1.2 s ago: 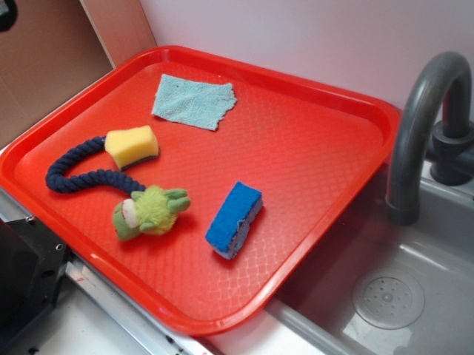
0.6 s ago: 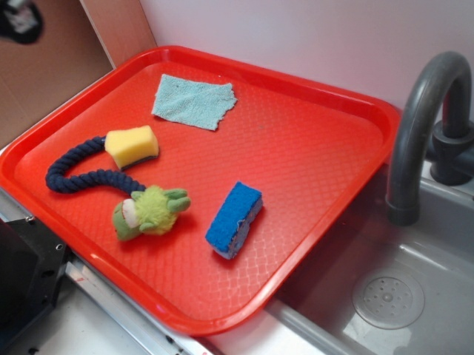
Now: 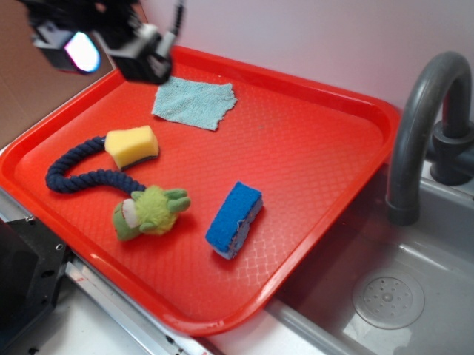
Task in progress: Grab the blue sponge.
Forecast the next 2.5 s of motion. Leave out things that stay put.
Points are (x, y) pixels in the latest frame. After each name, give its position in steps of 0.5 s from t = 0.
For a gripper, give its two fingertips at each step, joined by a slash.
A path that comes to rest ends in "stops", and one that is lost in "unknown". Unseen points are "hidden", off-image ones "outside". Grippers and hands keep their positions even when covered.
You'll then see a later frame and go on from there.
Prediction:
blue sponge: (234, 220) (234, 220) (234, 220) (237, 222) (241, 224) (244, 226)
robot's right gripper: (85, 73)/(141, 77) (174, 127)/(225, 141) (212, 176)/(262, 203) (227, 202)/(275, 232) (234, 214)/(275, 239) (226, 210)/(257, 230)

